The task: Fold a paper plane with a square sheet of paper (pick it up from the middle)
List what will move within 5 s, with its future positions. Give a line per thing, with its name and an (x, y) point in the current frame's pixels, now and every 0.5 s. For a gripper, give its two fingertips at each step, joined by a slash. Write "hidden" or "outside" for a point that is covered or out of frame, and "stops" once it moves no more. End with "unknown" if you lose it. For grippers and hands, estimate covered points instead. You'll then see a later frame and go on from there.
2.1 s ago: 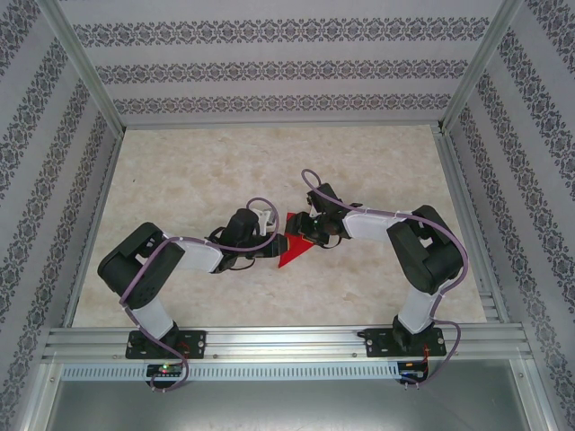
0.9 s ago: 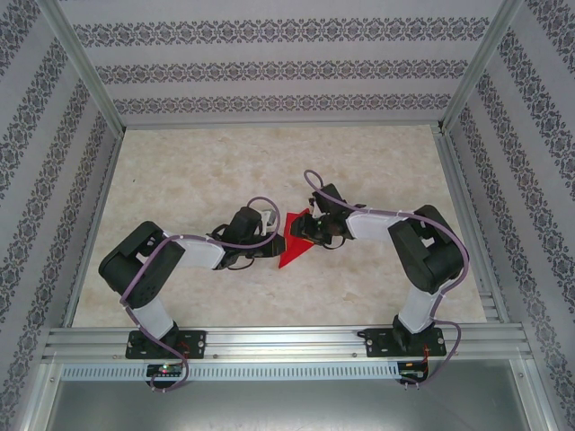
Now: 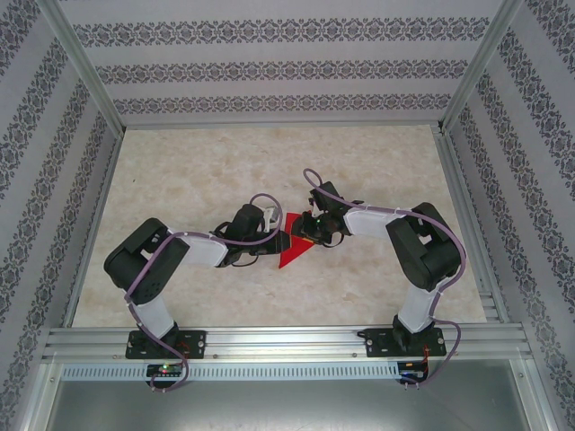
robot's right gripper: (294, 235)/(303, 239) (295, 236)/(303, 239) (295, 236)/(303, 239) (295, 233)/(305, 237) (296, 224)/(307, 228) (291, 230)/(303, 233) (295, 231)/(305, 234) (297, 232)/(305, 234) (297, 232)/(305, 234) (298, 232)/(305, 234) (300, 227)/(308, 229)

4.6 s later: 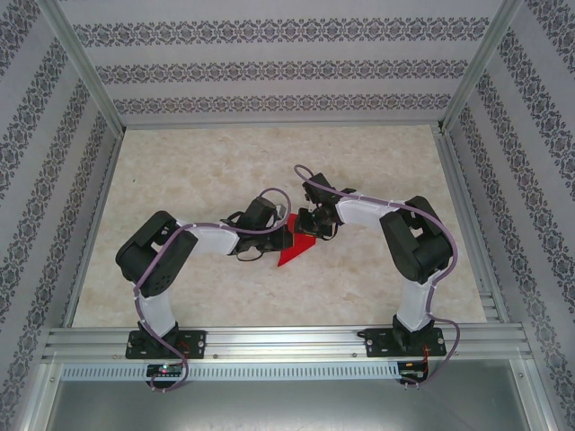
robot's left gripper: (291, 243)/(292, 243) (291, 244)/(291, 244) (291, 244)/(291, 244) (291, 245)/(291, 245) (290, 245)/(291, 245) (290, 245)/(290, 245) (290, 245)/(290, 245) (290, 245)/(291, 245) (290, 245)/(293, 244) (287, 255)/(291, 254) (285, 258)/(289, 257)
robot's right gripper: (298, 232)/(305, 234) (299, 220)/(306, 223) (296, 229)/(296, 229) (298, 235)/(298, 235) (306, 223)/(306, 223) (297, 229)/(298, 229) (315, 209)/(315, 209) (295, 227)/(295, 227) (294, 233)/(294, 233) stops

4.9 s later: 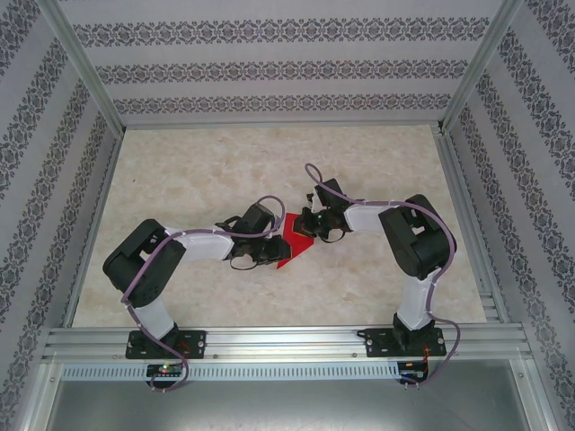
robot's left gripper: (285, 258)/(289, 257) (284, 260)/(289, 259) (283, 265)/(283, 265) (273, 275)/(273, 274) (294, 242)/(295, 242) (291, 244)/(291, 244) (284, 259)/(284, 259) (274, 271)/(274, 271) (285, 254)/(285, 254) stops

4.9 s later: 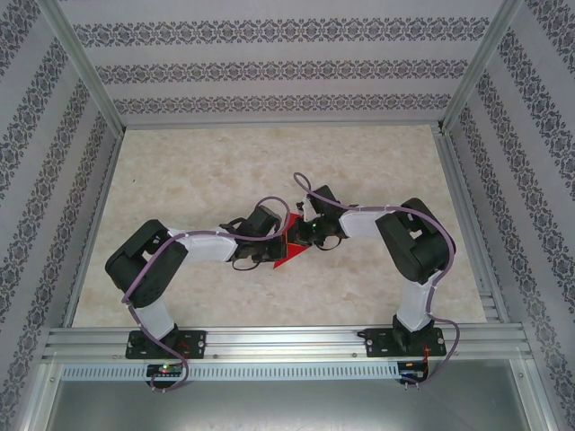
robot's left gripper: (283, 255)/(283, 255) (283, 255)/(283, 255) (283, 255)/(284, 255) (284, 247)/(287, 246) (283, 256)/(283, 256) (279, 263)/(279, 263) (261, 264)/(265, 263) (271, 245)/(279, 243) stops
robot's right gripper: (287, 242)/(287, 242) (299, 228)/(299, 228) (321, 201)/(321, 201) (297, 221)/(300, 222) (288, 240)/(289, 240) (286, 240)/(287, 240) (284, 235)/(290, 238) (296, 218)/(306, 224) (294, 223)/(304, 230) stops

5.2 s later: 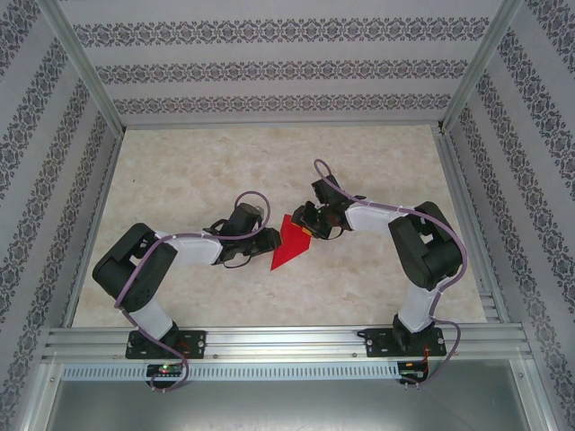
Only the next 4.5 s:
red folded paper: (291, 239) (291, 239) (291, 239) (291, 239) (291, 239) (288, 223) (284, 201) (280, 203) (264, 207) (256, 226)
robot's left gripper: (270, 244)/(279, 241) (270, 239)/(277, 237) (284, 238)/(285, 237) (277, 240)/(278, 240) (276, 241)/(278, 240) (259, 232)/(275, 223) (274, 221)/(284, 214) (277, 210)/(278, 209) (257, 206)/(258, 206) (244, 217)/(246, 217)
robot's right gripper: (293, 223)/(302, 230) (295, 224)/(304, 231) (295, 225)/(305, 232) (291, 225)/(300, 232) (290, 229)/(292, 231) (293, 205)/(293, 205) (287, 190)/(287, 190) (287, 196)/(287, 197) (305, 200)/(322, 209) (328, 205)/(351, 215)

